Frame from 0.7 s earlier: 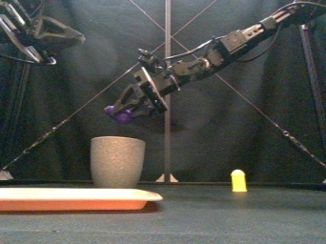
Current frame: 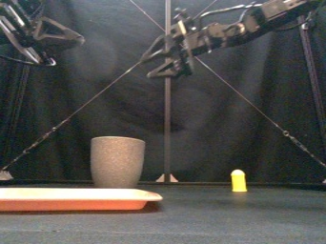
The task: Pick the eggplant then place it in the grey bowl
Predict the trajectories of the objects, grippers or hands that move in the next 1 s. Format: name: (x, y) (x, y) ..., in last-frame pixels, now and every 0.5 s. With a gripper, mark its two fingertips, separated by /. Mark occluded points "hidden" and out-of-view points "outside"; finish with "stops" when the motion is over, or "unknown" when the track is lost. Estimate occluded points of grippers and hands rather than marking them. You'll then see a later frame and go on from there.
right gripper: (141, 61)/(148, 76) (223, 26)/(225, 30) (271, 9)/(256, 31)

